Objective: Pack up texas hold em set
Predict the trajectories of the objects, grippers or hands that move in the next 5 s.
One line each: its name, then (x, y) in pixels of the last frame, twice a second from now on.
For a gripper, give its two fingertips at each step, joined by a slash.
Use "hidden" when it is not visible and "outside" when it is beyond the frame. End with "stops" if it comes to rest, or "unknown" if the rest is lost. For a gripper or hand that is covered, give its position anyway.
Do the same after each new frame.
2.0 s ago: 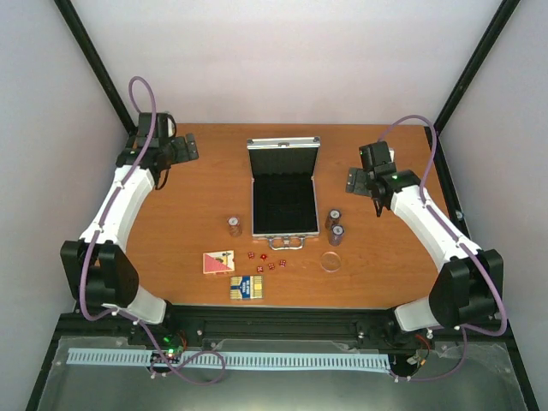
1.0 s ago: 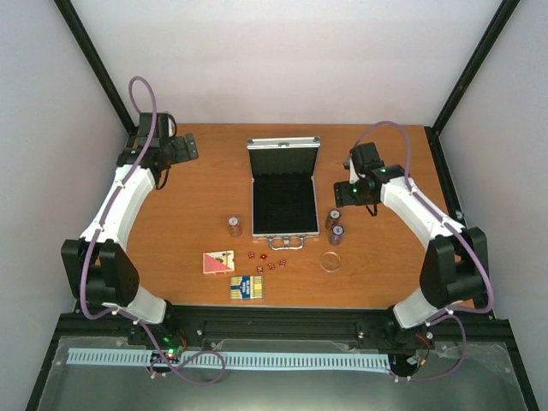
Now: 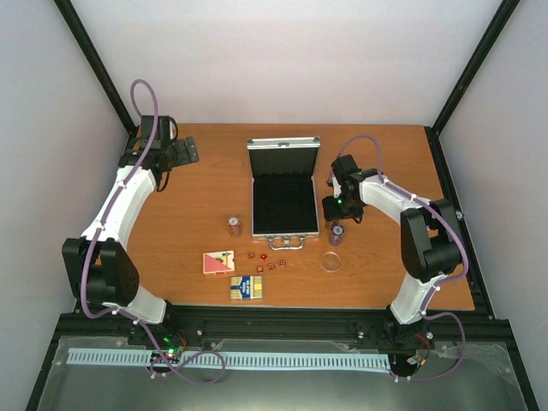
brown poker chip stack: (333, 219) (333, 219) (327, 197) hidden hidden hidden hidden (306, 199) stops
robot's left gripper: (160, 155)/(192, 148) (161, 157)/(192, 150) (163, 163)/(194, 155) (171, 170)/(201, 162) (174, 178)/(203, 170) (174, 181)/(204, 174) (175, 183)/(205, 175) (175, 182)/(205, 174) stops
robot's right gripper: (325, 217)/(343, 215) (328, 218)/(339, 216) (327, 191)/(339, 190) (310, 195)/(322, 193) (305, 191)/(317, 189) (300, 186)/(312, 185) (300, 187)/(311, 186) (296, 184)/(314, 183) (309, 187)/(331, 185) (328, 234)/(351, 232) (332, 237)/(344, 235)

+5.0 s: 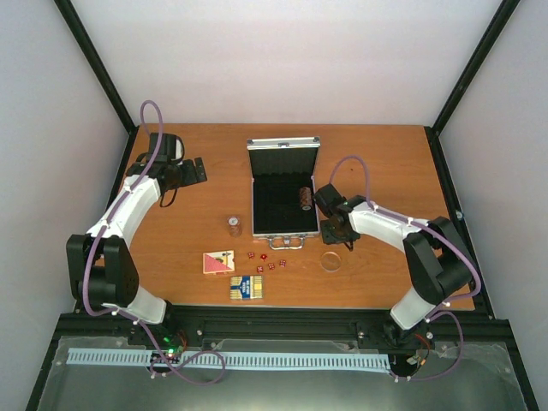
aluminum poker case: (284, 188) (284, 188) (284, 188) (284, 188) (284, 187) (286, 191) (289, 201) (288, 196) (286, 190) (285, 186) (284, 182)
robot's left gripper: (175, 179)/(204, 171) (175, 180)/(204, 173) (175, 184)/(205, 176) (176, 185)/(205, 177) (177, 186)/(206, 179) (177, 186)/(206, 179) (177, 186)/(206, 179) (179, 182)/(208, 174) (196, 181)/(222, 176) (227, 164)/(253, 165) (233, 149)/(259, 147)
robot's right gripper: (332, 236)/(344, 235) (329, 225)/(342, 223) (313, 207)/(326, 207) (303, 206)/(314, 205) (302, 211)/(315, 210) (298, 212)/(318, 212) (296, 200)/(321, 198) (287, 178)/(312, 175) (285, 156)/(309, 153) (282, 154)/(306, 151) (281, 156)/(306, 152)

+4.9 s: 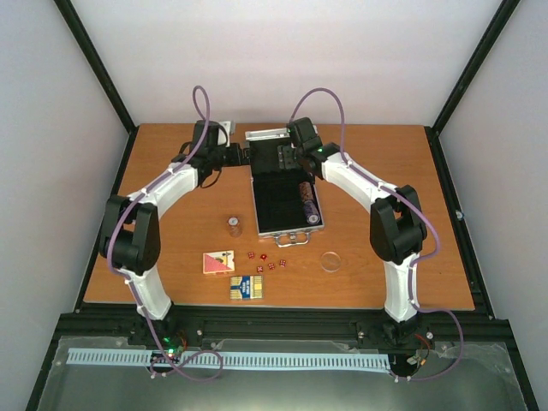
robot's right gripper: (281, 155)/(305, 151) (292, 178)/(315, 172) (306, 201)/(307, 201) (306, 215)/(306, 215) (306, 216)/(307, 216) (303, 220)/(317, 218) (297, 233)/(321, 225) (277, 250)/(305, 234) (251, 289)/(273, 264) (242, 297)/(254, 268) (241, 302)/(248, 273)

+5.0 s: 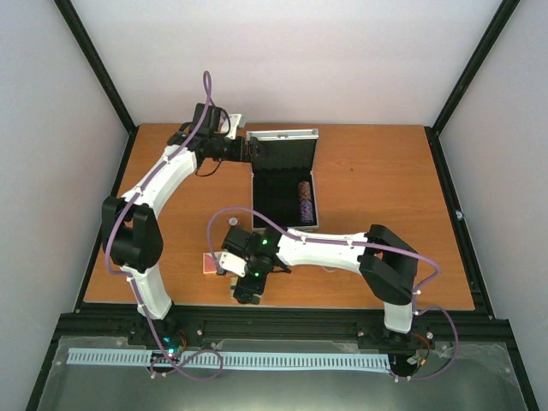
blue and yellow card deck: (247, 288) (247, 288) (247, 288) (247, 288) (247, 288) (245, 285) (252, 257) (271, 214) (278, 194) (282, 192) (281, 188)
robot's right gripper: (241, 302)/(248, 273) (242, 307)/(249, 279) (243, 303)/(249, 275) (247, 302)/(252, 271) (247, 303)/(251, 276) (247, 297)/(250, 276) (250, 272)/(257, 250) (279, 211)/(293, 195) (277, 201)/(288, 184) (284, 202)/(292, 184) (284, 196)/(291, 178)

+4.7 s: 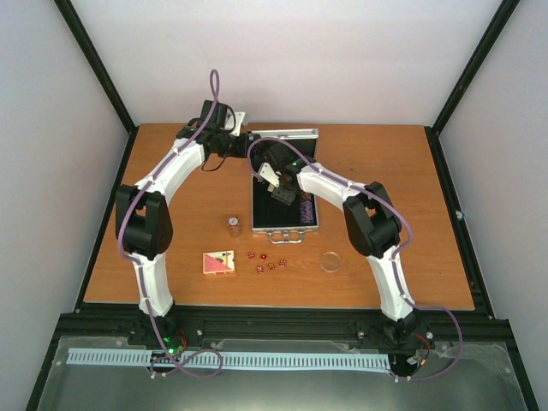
robot's right gripper: (283, 196)/(291, 178) (283, 194)/(291, 176) (279, 195)/(293, 170) (278, 189)/(303, 174) (278, 182)/(306, 180) (274, 186)/(302, 186) (271, 184)/(297, 181) (271, 187)/(296, 180) (264, 191)/(289, 182) (270, 187)/(296, 178) (271, 187)/(297, 177)

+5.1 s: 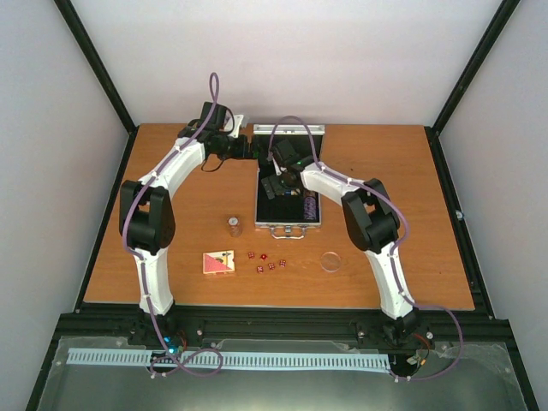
red card deck: (218, 262) (218, 262) (218, 262) (218, 262) (218, 262) (218, 262) (219, 260) (226, 262) (244, 244) (278, 206) (283, 202)
robot's right gripper: (268, 190)/(292, 180) (262, 191)/(287, 178) (252, 234)/(270, 211) (230, 273)/(238, 245) (224, 275)/(229, 247) (221, 276)/(225, 250) (221, 271)/(225, 248) (230, 273)/(233, 254) (241, 255)/(246, 234) (282, 214)/(291, 196) (284, 210)/(292, 193)

